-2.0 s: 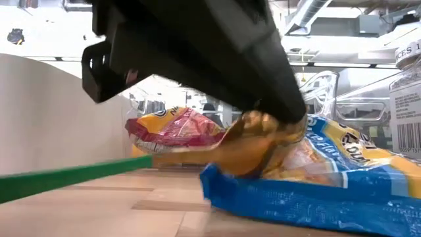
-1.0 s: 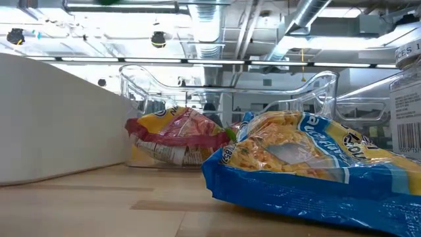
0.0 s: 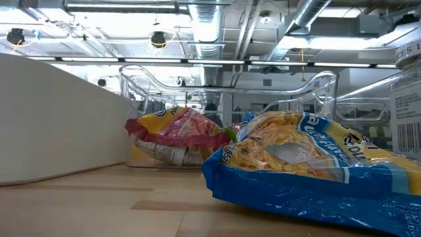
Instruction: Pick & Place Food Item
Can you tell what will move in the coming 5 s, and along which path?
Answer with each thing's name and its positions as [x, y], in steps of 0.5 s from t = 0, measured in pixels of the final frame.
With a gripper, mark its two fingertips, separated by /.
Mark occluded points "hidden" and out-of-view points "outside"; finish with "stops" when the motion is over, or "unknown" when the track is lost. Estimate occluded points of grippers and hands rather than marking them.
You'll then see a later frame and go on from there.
left gripper: outside [105, 36]/[114, 36] [107, 79]/[115, 78] [111, 113]/[117, 112] [118, 113]/[125, 112] [122, 113]/[129, 112] [121, 114]/[128, 113] [114, 118]/[121, 117] [116, 118]/[122, 117] [118, 118]/[129, 115] [117, 93]/[131, 87]

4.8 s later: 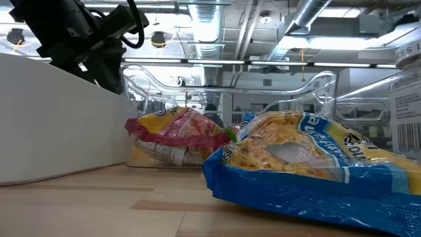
lime chili ramen packet: hidden hidden hidden hidden hidden hidden hidden hidden hidden [72, 176] [78, 154]
left gripper: [118, 109]/[134, 105] [115, 68]/[127, 59] outside outside outside outside outside outside outside outside outside

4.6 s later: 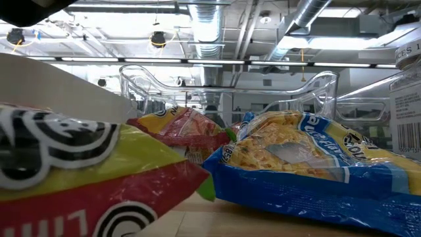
lime chili ramen packet: [72, 176] [79, 149] [86, 121] [99, 86] [176, 5] [218, 28] [205, 57] [191, 87] [180, 110] stops
left gripper: outside outside outside outside outside [205, 20]/[222, 13] [196, 50]/[211, 44] [186, 80]/[199, 76] [180, 89]/[190, 85] [183, 12]/[189, 9] outside

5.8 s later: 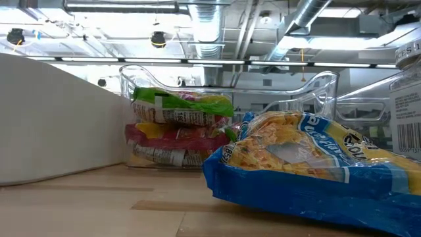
right gripper: outside outside [310, 72]/[325, 71] [322, 115]/[356, 112] [330, 132]/[368, 128] [329, 139]/[364, 136] [327, 144]/[358, 141] [331, 146]/[353, 144] [335, 147]/[349, 146] [334, 142]/[341, 142] [319, 118]/[325, 117]

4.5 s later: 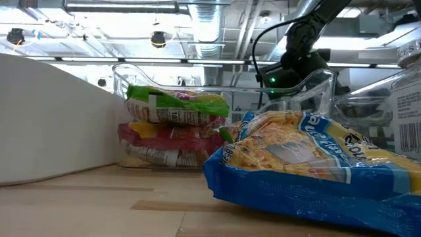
gold spoon with green handle: hidden hidden [307, 100] hidden hidden hidden hidden hidden hidden [137, 2] [120, 3]
right gripper: [334, 142]/[341, 142] [319, 118]/[325, 117] [303, 93]/[308, 93] outside outside outside outside outside outside outside outside

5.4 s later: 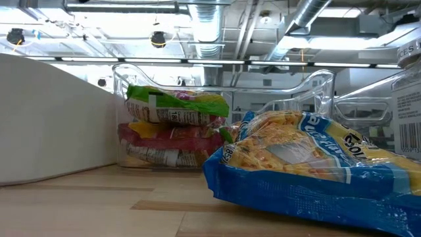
gold spoon with green handle: hidden [95, 5] [84, 33] [74, 58] [66, 80] [68, 82] [68, 82] hidden hidden hidden hidden
left gripper: outside [91, 16]/[97, 9] [80, 47]/[87, 41] [71, 72]/[78, 67] [63, 94]/[70, 90] [64, 95]/[71, 91] [69, 98]/[76, 95] [77, 105]/[84, 102] [89, 110]/[96, 107] [102, 115]/[109, 113] [109, 120]/[116, 117]

